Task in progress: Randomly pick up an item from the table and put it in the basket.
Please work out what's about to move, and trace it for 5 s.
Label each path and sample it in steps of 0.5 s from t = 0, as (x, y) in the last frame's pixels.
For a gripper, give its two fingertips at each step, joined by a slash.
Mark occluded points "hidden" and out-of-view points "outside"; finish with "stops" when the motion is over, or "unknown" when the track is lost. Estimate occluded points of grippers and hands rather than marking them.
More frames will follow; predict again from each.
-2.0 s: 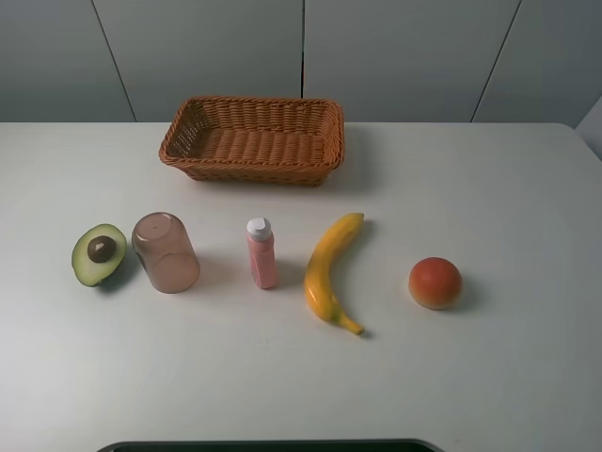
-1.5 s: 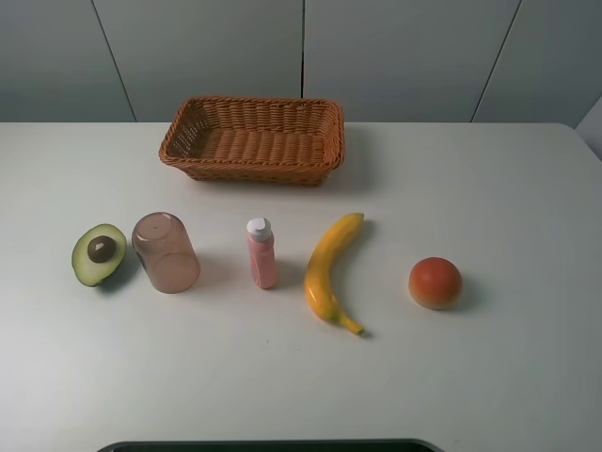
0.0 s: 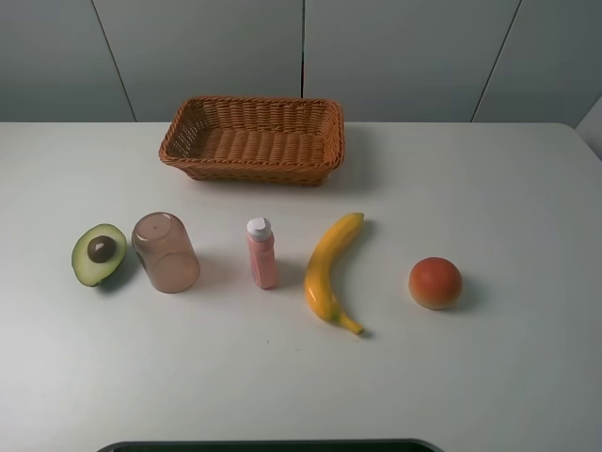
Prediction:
yellow banana: (326, 271) (326, 271) (326, 271) (326, 271) (326, 271) (326, 271) (326, 271) (327, 271) (329, 273) (331, 271) (345, 146)
black robot gripper: outside (447, 161)/(507, 151) (336, 222)/(414, 210) (309, 256)/(386, 244) (300, 278)/(374, 266) (290, 300)/(362, 289) (287, 308)/(356, 297) (292, 309)/(350, 299) (301, 307)/(343, 300) (308, 304)/(340, 298) (325, 179)/(357, 168)

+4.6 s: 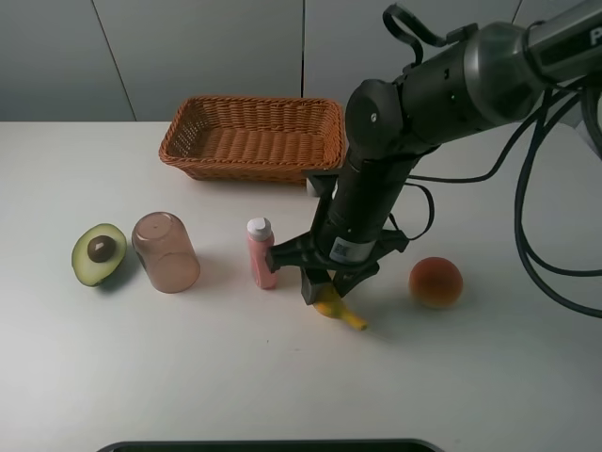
yellow banana: (331, 269) (350, 98) (327, 56) (282, 108) (263, 130) (250, 143) (243, 150) stops
black robot gripper: (309, 302)/(340, 296) (331, 131)/(363, 118) (314, 86)/(342, 71) (275, 131)/(295, 120) (261, 152)/(276, 135) (262, 167)/(270, 122) (262, 168)/(270, 122) outside outside outside outside

